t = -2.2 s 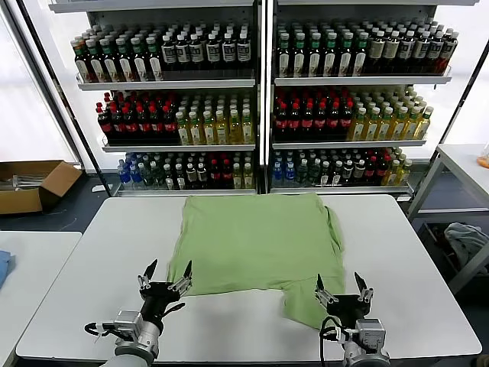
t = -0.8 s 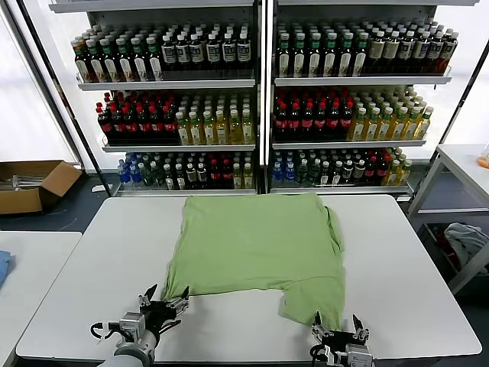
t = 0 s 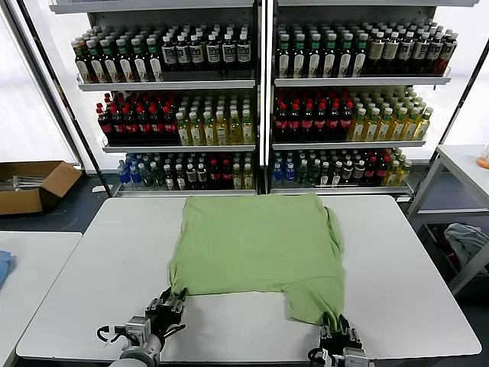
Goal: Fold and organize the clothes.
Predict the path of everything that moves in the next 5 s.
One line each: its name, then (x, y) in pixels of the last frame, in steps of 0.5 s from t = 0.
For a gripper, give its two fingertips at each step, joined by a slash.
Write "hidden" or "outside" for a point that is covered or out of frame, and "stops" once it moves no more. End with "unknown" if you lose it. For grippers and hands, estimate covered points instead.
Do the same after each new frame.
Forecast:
green polo shirt: (261, 247) (261, 248) (260, 243) (258, 235) (256, 228) stops
robot's left gripper: (170, 291)/(184, 292) (177, 290)/(179, 290) (178, 270)/(179, 270) (176, 250)/(178, 250) (179, 237)/(181, 237) (182, 232)/(185, 231) (171, 234)/(188, 233) (166, 240)/(193, 238) (161, 239)/(188, 239) (160, 239)/(187, 240) (159, 243)/(186, 245)
robot's right gripper: (342, 319)/(329, 317) (336, 308)/(334, 307) (335, 282)/(333, 282) (332, 247)/(330, 246) (322, 219)/(320, 219) (319, 213)/(313, 212) (327, 210)/(305, 206) (336, 216)/(309, 210) (350, 234)/(320, 230) (354, 243)/(324, 241) (353, 249)/(325, 247)

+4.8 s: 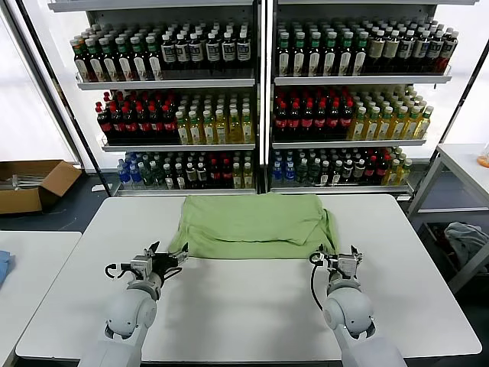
green polo shirt: (256, 226) (256, 226) (256, 228) (256, 233) (257, 249) (258, 263) (258, 272) stops
robot's left gripper: (159, 242)/(186, 243) (162, 248)/(186, 249) (171, 253)/(179, 254) (172, 255)/(173, 255) (168, 262)/(170, 262) (162, 301)/(164, 302) (159, 315)/(173, 317) (143, 297)/(178, 299) (147, 282)/(180, 284) (154, 270)/(186, 273) (164, 248)/(192, 253)
robot's right gripper: (353, 247)/(324, 245) (351, 253)/(325, 250) (341, 255)/(331, 254) (336, 257)/(333, 257) (341, 268)/(338, 268) (348, 308)/(346, 308) (356, 318)/(335, 316) (359, 302)/(324, 301) (354, 279)/(321, 279) (346, 258)/(316, 257) (334, 220)/(306, 218)

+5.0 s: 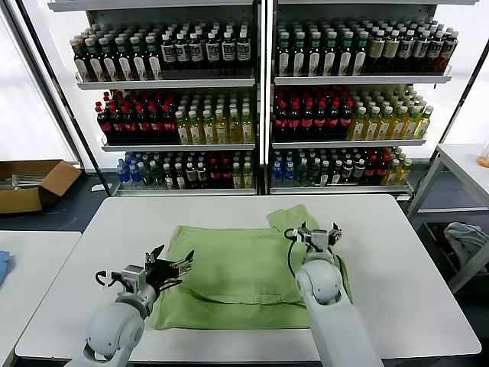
green polo shirt: (258, 275) (258, 275) (258, 275) (258, 275) (258, 275) (257, 276) (255, 275) (254, 275) (253, 279) (253, 287) (253, 292)
robot's left gripper: (164, 248)/(192, 253) (165, 231)/(190, 235) (165, 223)/(190, 226) (166, 226)/(190, 229) (176, 230)/(188, 232) (185, 231)/(186, 231) (183, 220)/(184, 221) (179, 222)/(180, 223) (177, 232)/(179, 233) (177, 249)/(178, 249) (178, 263)/(180, 263)
robot's right gripper: (334, 220)/(306, 218) (321, 201)/(296, 199) (319, 207)/(295, 206) (317, 211)/(293, 210) (312, 220)/(297, 219) (306, 228)/(304, 228) (305, 217)/(303, 216) (315, 205)/(313, 205) (324, 221)/(322, 221) (330, 245)/(328, 245) (332, 264)/(330, 264)

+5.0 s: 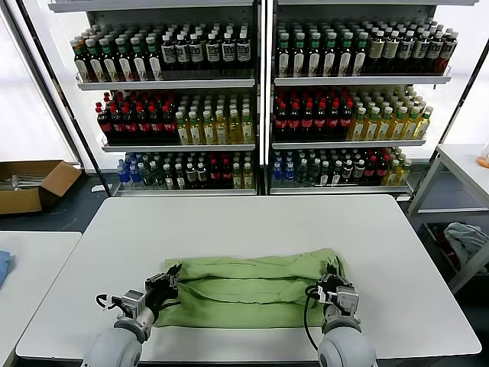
green polo shirt: (253, 292) (253, 293) (253, 293) (253, 293) (253, 293) (252, 293) (252, 293) (242, 292) (194, 286) (128, 278) (145, 279)
robot's left gripper: (178, 263)/(180, 263) (173, 265)/(175, 266) (171, 269)/(173, 269) (160, 270)/(177, 274) (150, 265)/(180, 269) (150, 276)/(179, 277) (158, 283)/(177, 282) (164, 281)/(167, 281) (112, 263)/(114, 263) (46, 241)/(49, 241) (124, 251)/(126, 252)
robot's right gripper: (332, 264)/(330, 264) (335, 267)/(333, 267) (334, 276)/(332, 275) (340, 277)/(329, 276) (355, 261)/(323, 256) (357, 257)/(322, 253) (359, 256)/(323, 251) (358, 255)/(323, 250) (355, 251)/(320, 247) (357, 251)/(322, 246) (362, 256)/(326, 251)

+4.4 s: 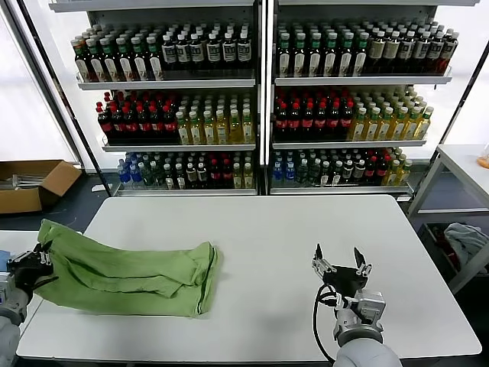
green polo shirt: (125, 278) (143, 279) (161, 280) (167, 280) (168, 281) (168, 281) (168, 281) (168, 281) (169, 281) (169, 281) (158, 279)
robot's left gripper: (43, 242)/(46, 242) (114, 250)/(116, 250) (170, 256)/(172, 256) (195, 259)/(197, 259) (201, 262)/(211, 264) (210, 259)/(234, 258) (152, 243)/(179, 240) (123, 254)/(154, 255) (118, 266)/(148, 266) (124, 274)/(149, 273) (137, 275)/(144, 274)
robot's right gripper: (356, 250)/(321, 246) (361, 256)/(326, 250) (365, 263)/(329, 257) (365, 268)/(329, 262) (363, 270)/(328, 264) (358, 267)/(323, 262) (353, 262)/(319, 257) stops

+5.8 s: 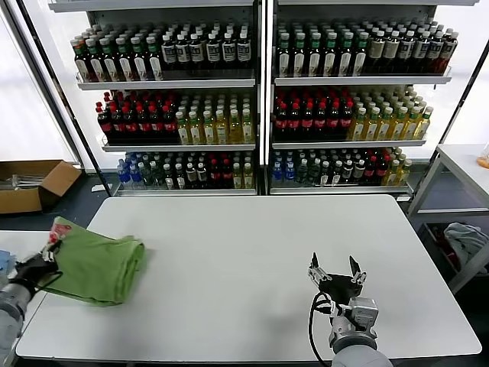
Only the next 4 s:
green polo shirt: (92, 264) (125, 262) (182, 265) (206, 268) (215, 274) (224, 281) (224, 281) (225, 280) (241, 277)
robot's left gripper: (72, 251)/(74, 251) (74, 231)/(77, 231) (186, 244)/(188, 245) (225, 250)/(231, 251) (226, 240)/(249, 243) (176, 239)/(206, 240) (154, 245)/(185, 244) (151, 250)/(182, 249) (150, 253)/(182, 251)
robot's right gripper: (352, 259)/(318, 254) (355, 262)/(321, 257) (358, 272)/(323, 266) (357, 274)/(322, 268) (349, 277)/(316, 272) (309, 278)/(280, 272) (284, 284)/(259, 279) (272, 286)/(262, 284) (275, 282)/(274, 282)

